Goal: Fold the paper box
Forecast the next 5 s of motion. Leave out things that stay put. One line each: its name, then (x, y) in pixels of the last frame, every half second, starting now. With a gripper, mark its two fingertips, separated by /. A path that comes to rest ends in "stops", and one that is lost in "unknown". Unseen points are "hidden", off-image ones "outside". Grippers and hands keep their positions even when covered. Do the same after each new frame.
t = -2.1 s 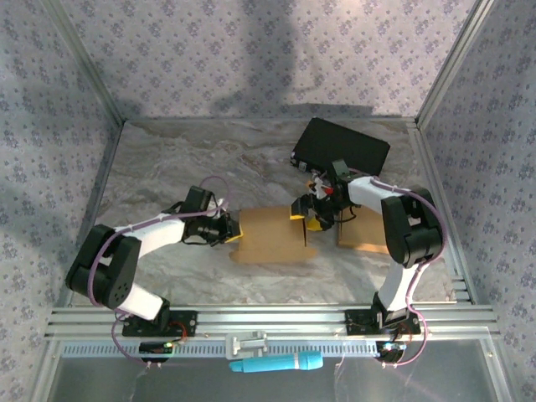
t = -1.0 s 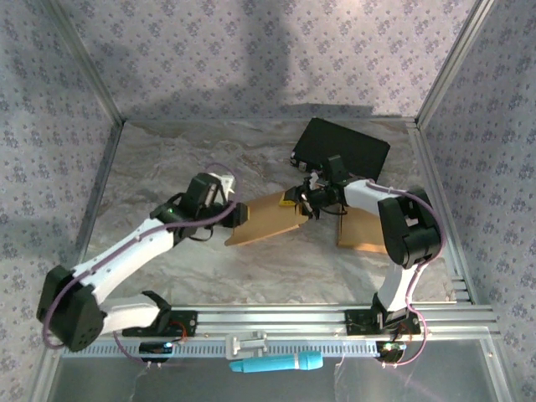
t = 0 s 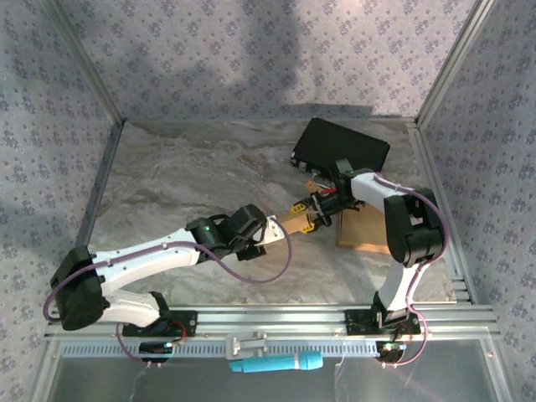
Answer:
robot's left gripper: (255, 225)/(261, 245) (253, 231)/(258, 244) (260, 222)/(266, 235) (261, 222)/(268, 239) (261, 218)/(270, 234) (261, 218)/(270, 234) (260, 216)/(271, 232) (260, 215)/(270, 232) (257, 212)/(267, 227) stops
robot's right gripper: (291, 216)/(297, 228) (286, 224)/(297, 244) (314, 202)/(326, 224) (322, 213)/(335, 234) (327, 205)/(341, 219) (302, 210)/(316, 220) (299, 211)/(311, 220) (296, 210)/(307, 217) (313, 192)/(323, 199) (313, 186)/(323, 182) (307, 190)/(316, 185)

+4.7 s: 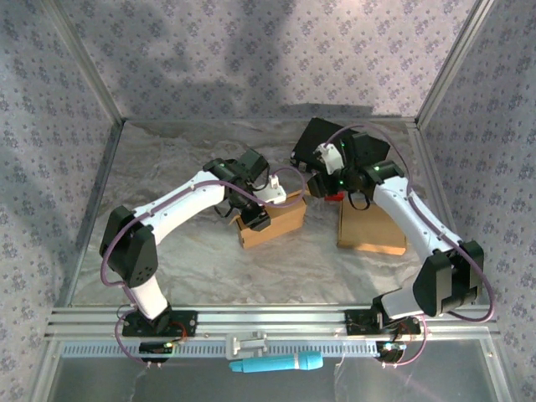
robot's left gripper: (259, 213)/(265, 225) (258, 216)/(263, 228) (257, 219)/(261, 231) (257, 220)/(261, 232) (257, 220)/(261, 232) (258, 219)/(262, 230) (259, 219)/(263, 230) (259, 219)/(264, 230) (259, 217)/(264, 229) (256, 203)/(266, 220) (223, 208)/(237, 216)
robot's right gripper: (309, 187)/(319, 182) (306, 193)/(316, 187) (305, 205)/(314, 199) (307, 209)/(313, 204) (307, 204)/(309, 202) (305, 206)/(306, 206) (305, 207)/(305, 207) (304, 207)/(304, 207) (304, 213)/(304, 213) stops

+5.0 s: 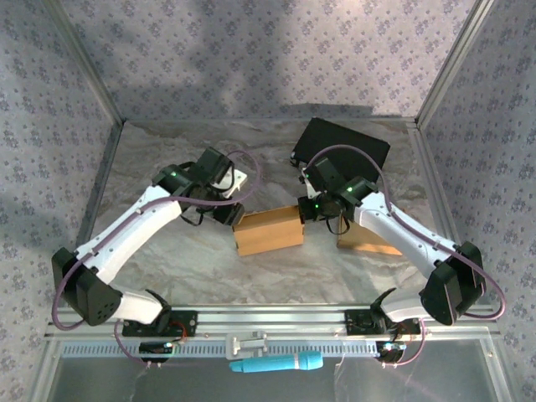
robot's left gripper: (224, 208)/(238, 216) (217, 218)/(229, 223) (222, 220)/(228, 224) (226, 222)/(226, 222) (228, 221)/(228, 221) (229, 222)/(229, 222) (229, 221)/(229, 221) (230, 219)/(230, 219) (229, 222)/(230, 222) (232, 235)/(233, 235) (239, 243)/(239, 243)

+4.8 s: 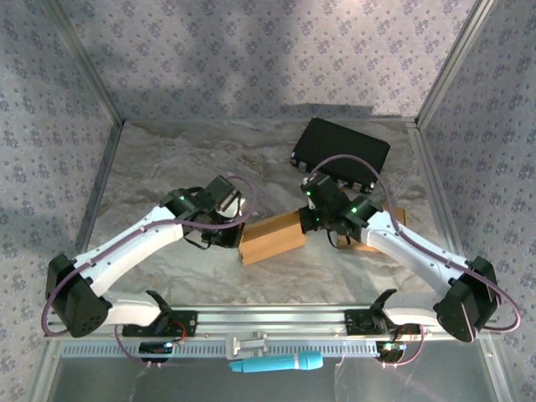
brown cardboard box: (271, 237) (276, 237) (279, 236) (279, 236) (278, 236) (279, 236) (281, 235) (285, 238) (290, 241) stops
robot's left gripper: (237, 242)/(238, 242) (242, 241)/(242, 241) (244, 241)/(244, 241) (242, 241)/(245, 242) (233, 226)/(248, 224) (237, 236)/(246, 232) (245, 239)/(249, 238) (257, 254)/(260, 254) (246, 253)/(254, 253) (167, 208)/(195, 193) (151, 210)/(182, 208)
robot's right gripper: (305, 217)/(305, 216) (306, 222)/(319, 222) (312, 209)/(323, 223) (308, 218)/(315, 234) (309, 225)/(316, 238) (309, 225)/(316, 238) (310, 224)/(317, 238) (323, 237)/(329, 245) (326, 246)/(335, 255) (371, 203)/(404, 212) (373, 219)/(404, 225)

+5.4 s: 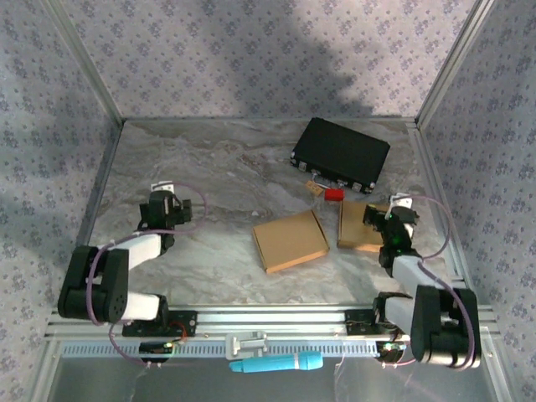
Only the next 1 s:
robot's right gripper: (374, 207)/(404, 213) (370, 194)/(399, 200) (360, 191)/(388, 193)

